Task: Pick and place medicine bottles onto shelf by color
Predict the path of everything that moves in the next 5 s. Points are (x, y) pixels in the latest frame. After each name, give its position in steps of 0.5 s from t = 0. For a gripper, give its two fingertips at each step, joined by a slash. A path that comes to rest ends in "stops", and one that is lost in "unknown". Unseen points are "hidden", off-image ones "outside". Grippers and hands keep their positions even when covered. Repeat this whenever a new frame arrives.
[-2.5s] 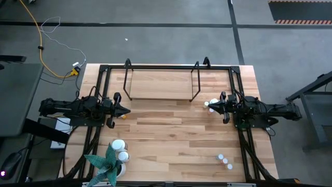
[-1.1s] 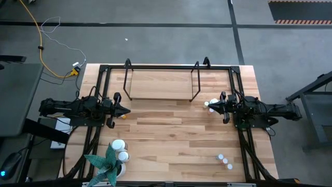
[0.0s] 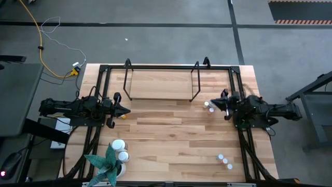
large white medicine bottle: (213, 104) (213, 104) (213, 104) (213, 104) (213, 104) (213, 104) (213, 103) (214, 94) (196, 76) (185, 70) (186, 74)
robot's right gripper: (211, 100)/(211, 100) (211, 93)/(212, 90) (218, 99)/(225, 95) (214, 104)/(219, 99) (213, 105)/(217, 99) (213, 106)/(217, 100) (213, 105)/(216, 101) (220, 100)/(223, 96) (202, 74)/(205, 70) (186, 72)/(190, 69) (184, 73)/(188, 72)

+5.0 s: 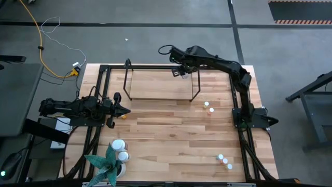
robot's right gripper: (184, 73)/(188, 72) (182, 77)/(186, 77) (182, 76)/(187, 76) (181, 76)/(188, 76) (182, 74)/(189, 73) (181, 78)/(187, 75) (197, 106)/(201, 99) (211, 111)/(216, 107) (206, 113)/(210, 108) (207, 115)/(211, 109) (212, 112)/(216, 106)

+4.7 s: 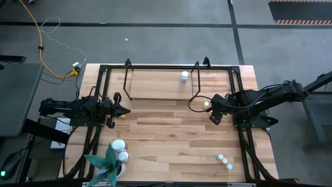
small red bottle with white cap: (211, 111) (211, 111) (211, 111) (211, 111) (211, 111) (211, 111) (211, 111) hidden hidden (182, 88) (183, 87)
robot's right gripper: (212, 114)/(216, 108) (211, 111)/(216, 105) (210, 112)/(214, 107) (208, 113)/(213, 108) (209, 112)/(212, 108) (209, 112)/(212, 109) (209, 112)/(212, 109) (199, 118)/(201, 115) (180, 104)/(182, 100) (181, 84)/(184, 81) (180, 84)/(183, 82)

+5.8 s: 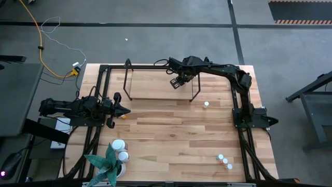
robot's right gripper: (182, 83)/(185, 81) (182, 82)/(186, 80) (182, 83)/(185, 81) (182, 83)/(186, 80) (180, 81)/(184, 78) (184, 101)/(186, 96) (205, 112)/(208, 107) (206, 109)/(209, 105) (205, 107)/(210, 101) stops

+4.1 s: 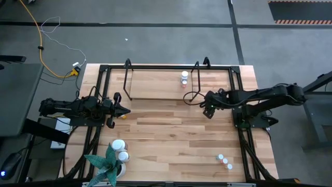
small yellow-green bottle with white cap: hidden hidden (206, 105) (206, 105) (206, 105) hidden hidden hidden (183, 89) stops
robot's right gripper: (205, 107)/(210, 101) (204, 105)/(208, 99) (204, 106)/(209, 100) (205, 105)/(208, 101) (205, 105)/(207, 103) (204, 111)/(205, 108) (185, 114)/(186, 111) (180, 93)/(181, 90) (182, 88)/(184, 85) stops

